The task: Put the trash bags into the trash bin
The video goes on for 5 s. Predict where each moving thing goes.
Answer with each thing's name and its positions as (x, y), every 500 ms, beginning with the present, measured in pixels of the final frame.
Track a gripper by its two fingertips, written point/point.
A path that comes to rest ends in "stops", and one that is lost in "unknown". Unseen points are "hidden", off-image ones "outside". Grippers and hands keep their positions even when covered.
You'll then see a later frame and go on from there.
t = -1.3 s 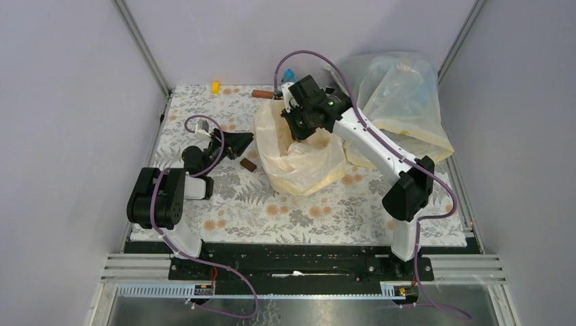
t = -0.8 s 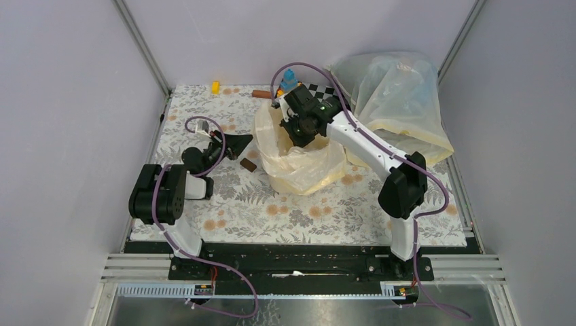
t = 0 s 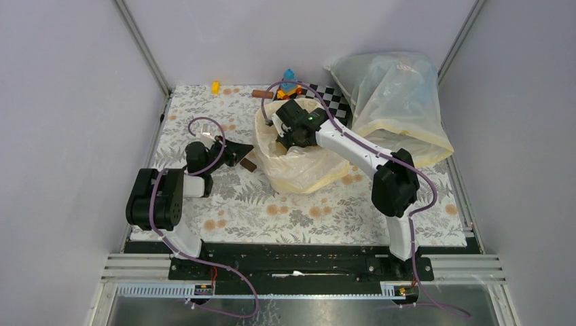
robot's left gripper: (252, 145)/(252, 145) (252, 146)/(252, 146) (253, 145)/(253, 145) (254, 142)/(254, 142) (254, 142)/(254, 142) (257, 143)/(257, 143) (257, 143)/(257, 143) (257, 144)/(257, 144) (244, 144)/(251, 137) (226, 146)/(240, 137) (224, 153)/(240, 146)
robot's right gripper: (297, 158)/(297, 158) (298, 167)/(298, 167) (303, 173)/(303, 173) (305, 181)/(305, 181) (305, 179)/(305, 179) (300, 171)/(300, 171) (296, 160)/(296, 160) (289, 131)/(291, 130) (308, 120)/(334, 111) (328, 146)/(357, 140) (348, 175)/(374, 172)

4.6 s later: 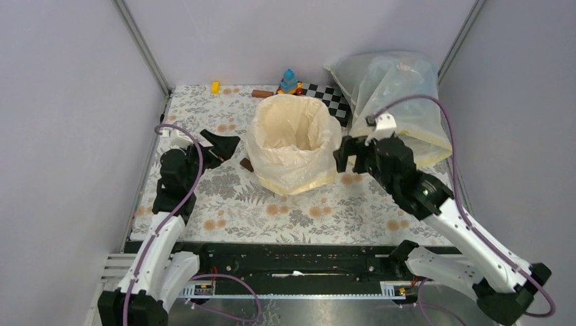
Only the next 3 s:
robot's left gripper: (223, 145)/(238, 137) (224, 156)/(241, 149) (213, 159)/(234, 153) (208, 160)/(231, 155) (200, 163)/(224, 159) (200, 164)/(223, 161) (200, 155)/(224, 152)
robot's right gripper: (334, 151)/(362, 147) (352, 173)/(378, 172) (377, 163)/(402, 169) (374, 170)/(399, 172) (377, 160)/(402, 163) stops

